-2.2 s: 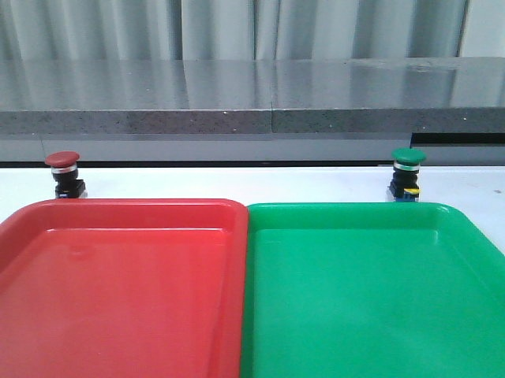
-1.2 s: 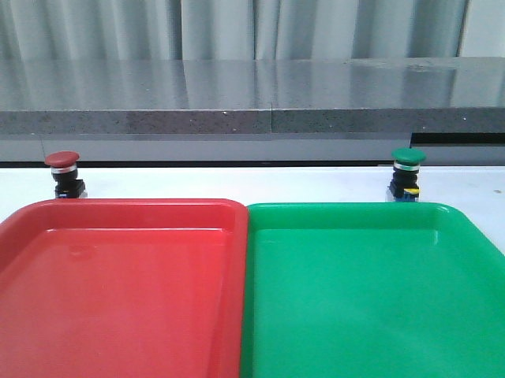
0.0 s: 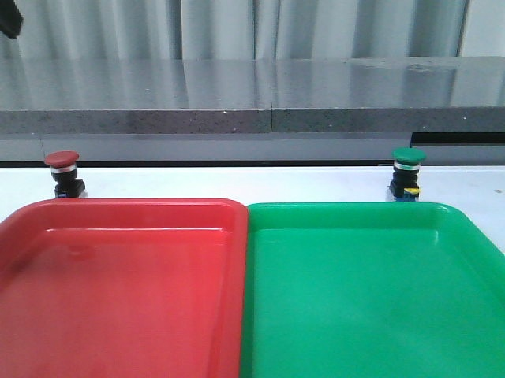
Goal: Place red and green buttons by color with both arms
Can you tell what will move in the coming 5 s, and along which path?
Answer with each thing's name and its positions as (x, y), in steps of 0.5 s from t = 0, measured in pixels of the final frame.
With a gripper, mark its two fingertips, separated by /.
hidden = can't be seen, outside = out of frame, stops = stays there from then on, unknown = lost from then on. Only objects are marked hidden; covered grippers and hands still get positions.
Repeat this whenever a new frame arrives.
red push button: (66, 177) (66, 177) (66, 177) (64, 177) (64, 167) (51, 138) (50, 161) (59, 233) (59, 251) stops
robot's left gripper: outside/(4, 32) (18, 124)/(69, 120) (34, 169)/(83, 166) (46, 167)/(74, 165) (50, 160)/(75, 158) (38, 68)/(66, 66) (23, 139)/(57, 140) (39, 226)/(75, 226) (42, 238)/(81, 237) (41, 232)/(88, 232) outside/(33, 95)

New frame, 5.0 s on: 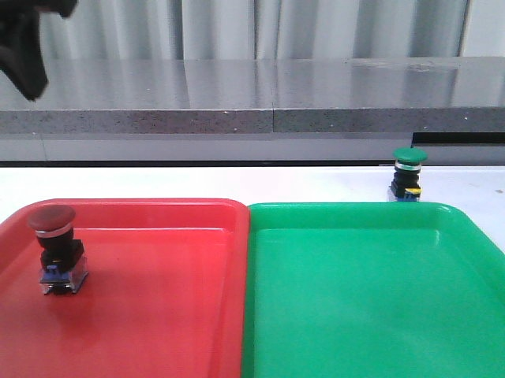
robot's left gripper: outside/(33, 95) outside outside outside outside outside outside stops

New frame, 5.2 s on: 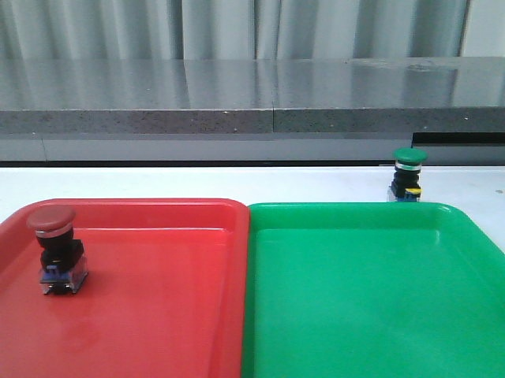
green push button: (406, 176) (406, 176) (406, 176) (406, 175) (398, 177) (366, 198) (334, 219) (329, 228) (332, 234) (334, 239) (334, 239)
robot's right gripper: outside (435, 82)/(488, 83) (389, 149)/(434, 150) (383, 167)/(420, 169) (385, 156)/(415, 157) (359, 105)/(392, 108) (298, 191)/(335, 192) (302, 210)/(340, 211) (292, 212)/(361, 214) (367, 100)/(381, 101) outside

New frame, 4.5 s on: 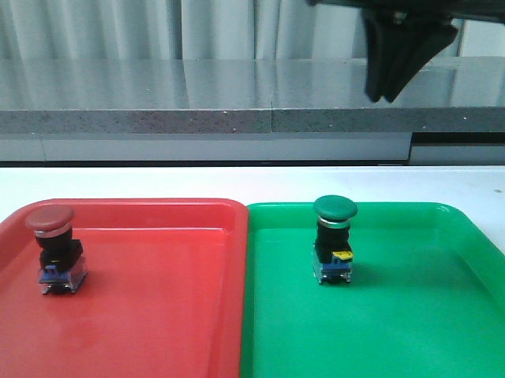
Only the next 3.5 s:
robot's right gripper: (367, 100)/(381, 101) outside outside outside outside outside outside outside

